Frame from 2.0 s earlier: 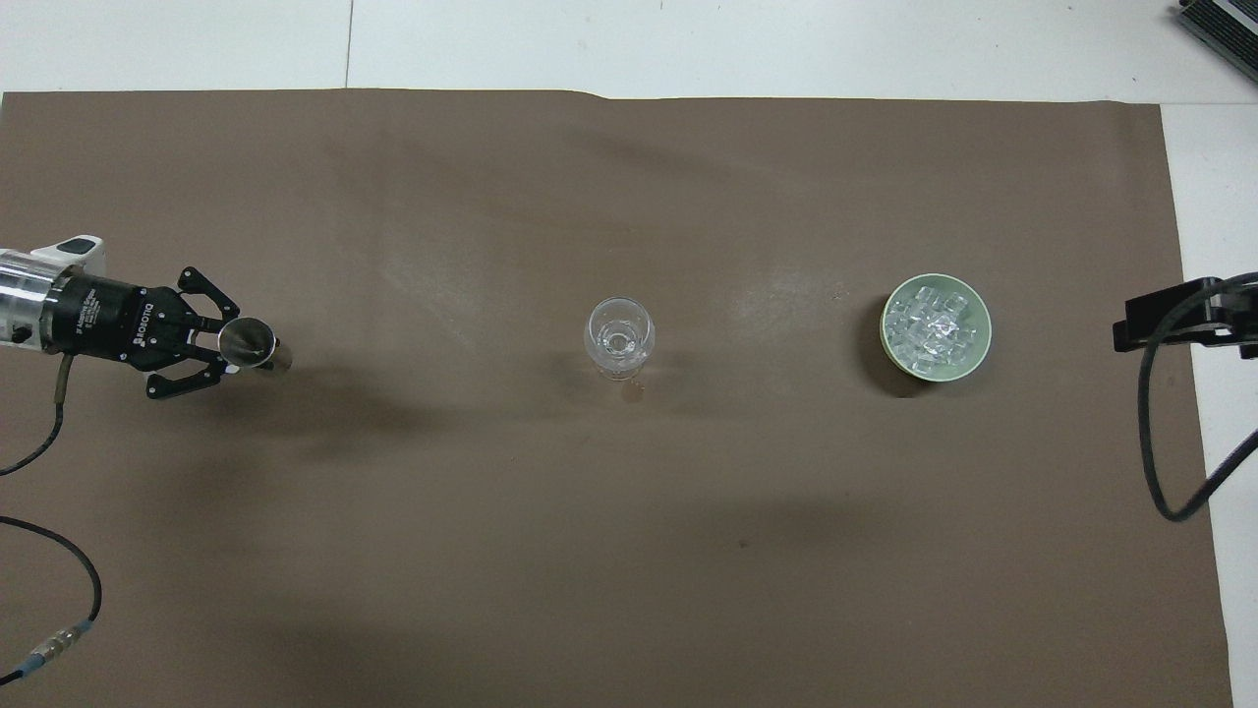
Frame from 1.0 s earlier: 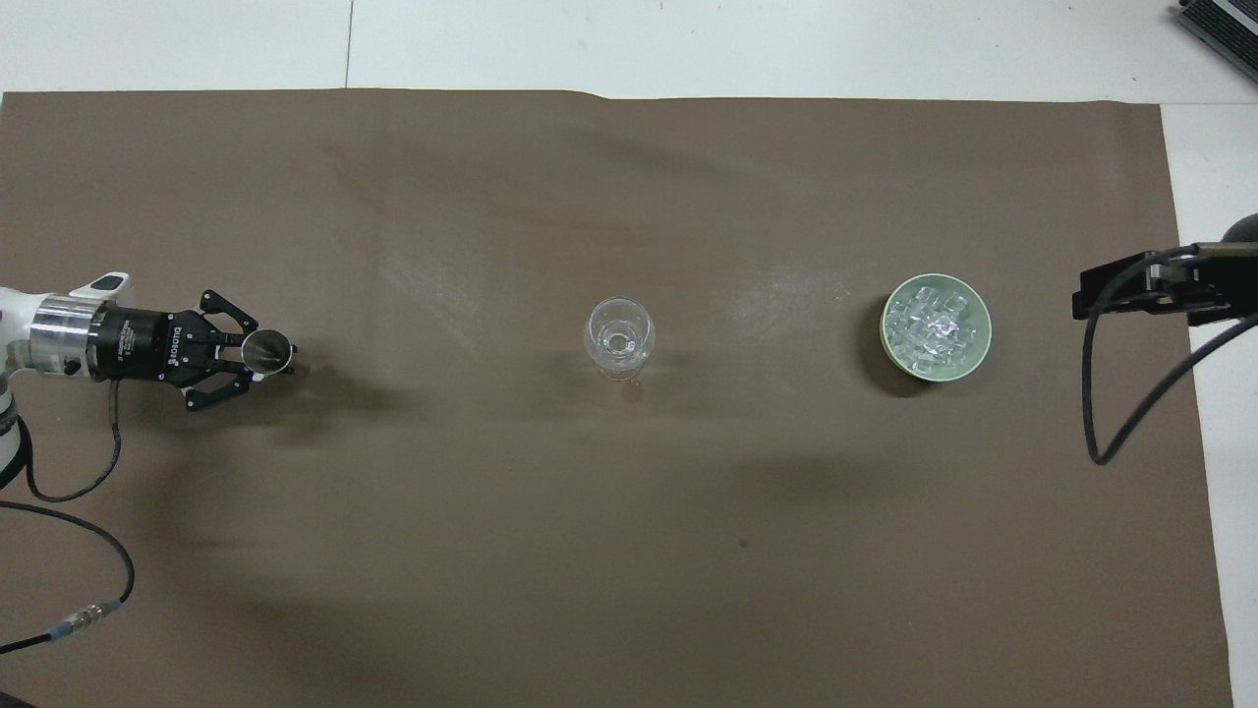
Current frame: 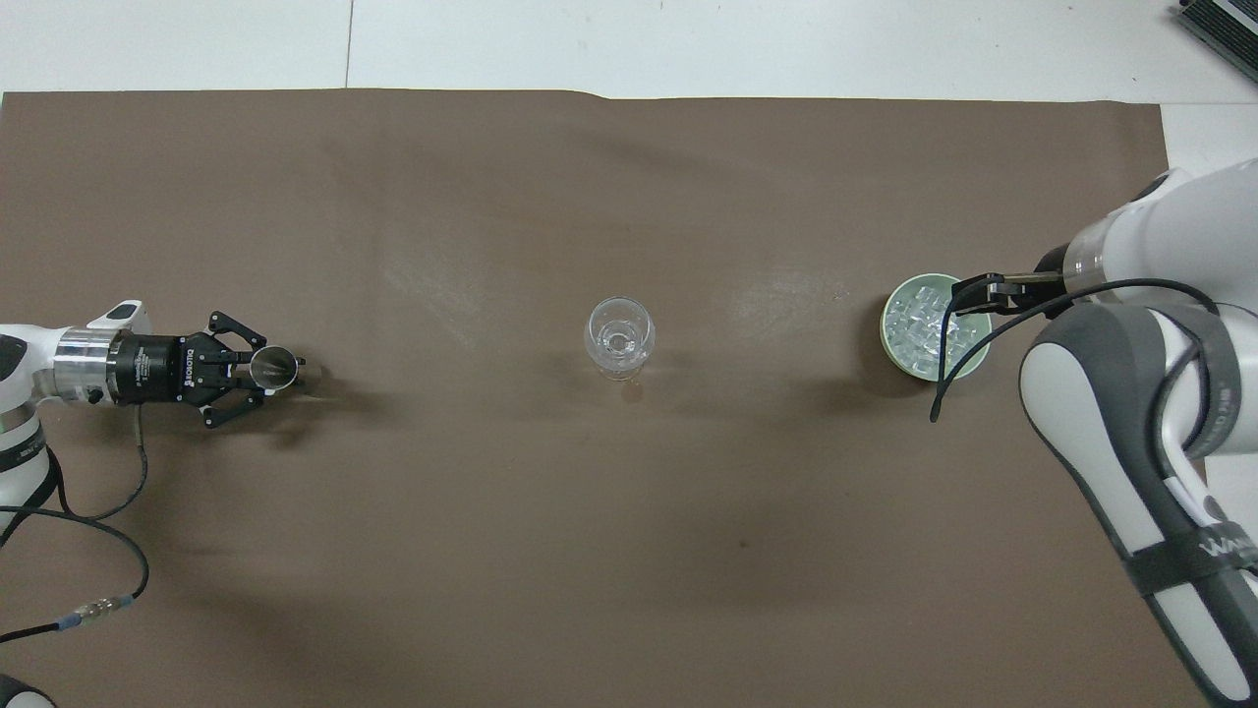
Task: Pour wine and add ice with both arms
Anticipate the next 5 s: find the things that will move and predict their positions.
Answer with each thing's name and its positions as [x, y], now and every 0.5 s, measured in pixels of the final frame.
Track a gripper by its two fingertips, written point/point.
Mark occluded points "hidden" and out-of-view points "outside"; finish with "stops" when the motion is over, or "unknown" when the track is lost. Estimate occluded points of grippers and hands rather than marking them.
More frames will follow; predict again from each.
robot's left gripper: [303, 360]/[302, 376] [306, 362]/[306, 379] [308, 362]/[307, 380] [308, 360]/[307, 383] [304, 346]/[303, 394] [283, 333]/[282, 405] [230, 331]/[219, 406] [161, 310]/[142, 388] [91, 291]/[64, 369] [30, 278]/outside [13, 277]/outside
robot's right gripper: [1038, 307]/[956, 306] [1003, 311]/[928, 312] [981, 310]/[915, 314] [967, 310]/[907, 314] [952, 313]/[915, 315] [952, 320]/[916, 322] [947, 320]/[923, 321] [976, 298]/[949, 299] [993, 281]/[962, 281] [980, 280]/[947, 281] [906, 297]/[872, 297]

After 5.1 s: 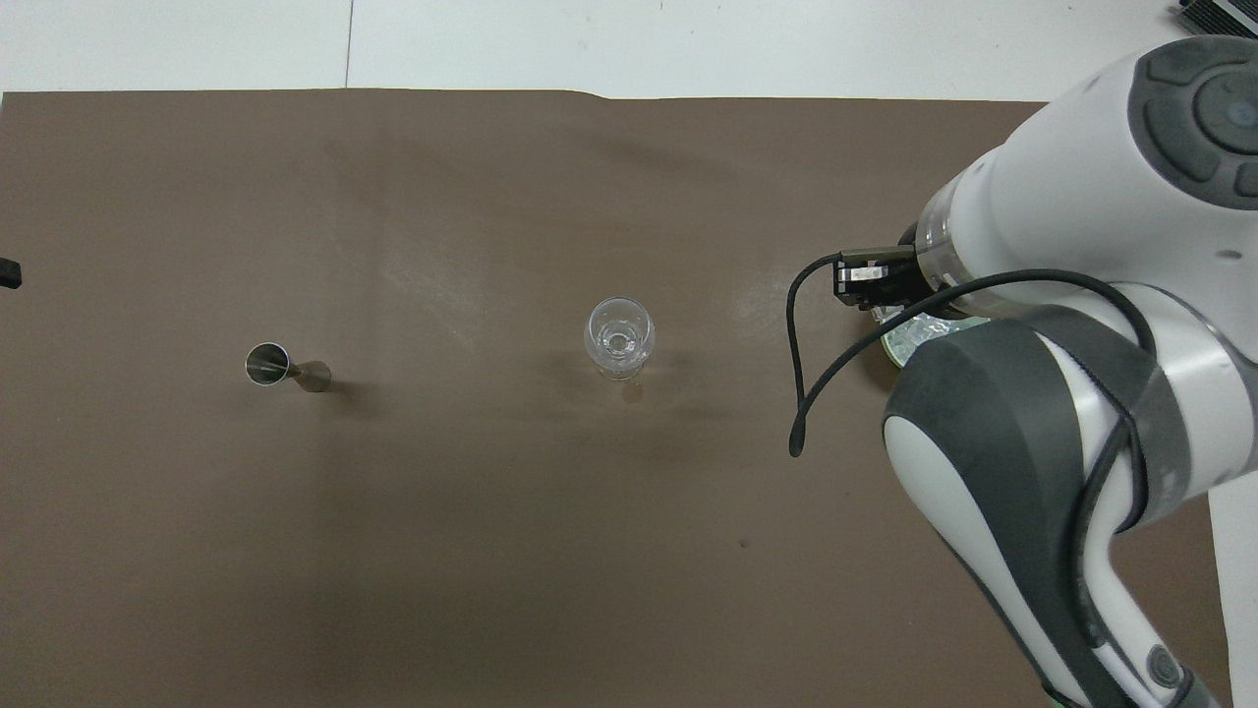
clear ice cube: hidden [800, 305] [751, 311] hidden hidden hidden hidden hidden hidden hidden hidden
robot's left gripper: [9, 277]/outside outside outside [36, 330]/outside [90, 304]/outside [92, 303]/outside [84, 298]/outside [78, 295]/outside [83, 288]/outside stops
robot's right gripper: [897, 299]/[863, 299] [807, 295]/[774, 292] [739, 290]/[707, 285] [656, 302]/[626, 296] [644, 305]/[614, 300] [637, 313]/[608, 309] [627, 327]/[598, 324] stops

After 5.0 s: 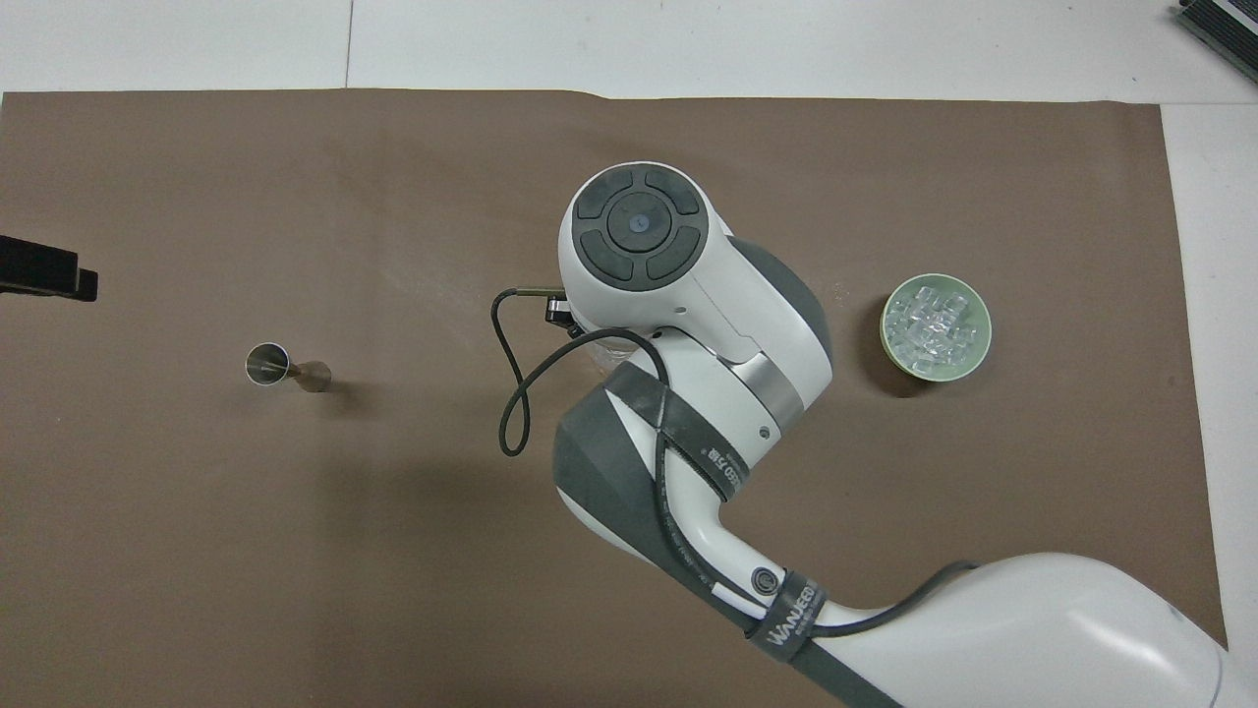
robot's left gripper: [84, 284]/outside [81, 285]/outside [109, 320]/outside [99, 338]/outside [91, 340]/outside stops
robot's right gripper: [633, 331]/[604, 328] [635, 331]/[602, 328] [637, 332]/[601, 328] [643, 329]/[606, 325] [680, 311]/[635, 304] [844, 313]/[746, 288] [1058, 355]/[947, 331] [1172, 361]/[1057, 334] [1197, 362]/[1081, 332] [1205, 351]/[1088, 331] [1194, 349]/[1079, 330]

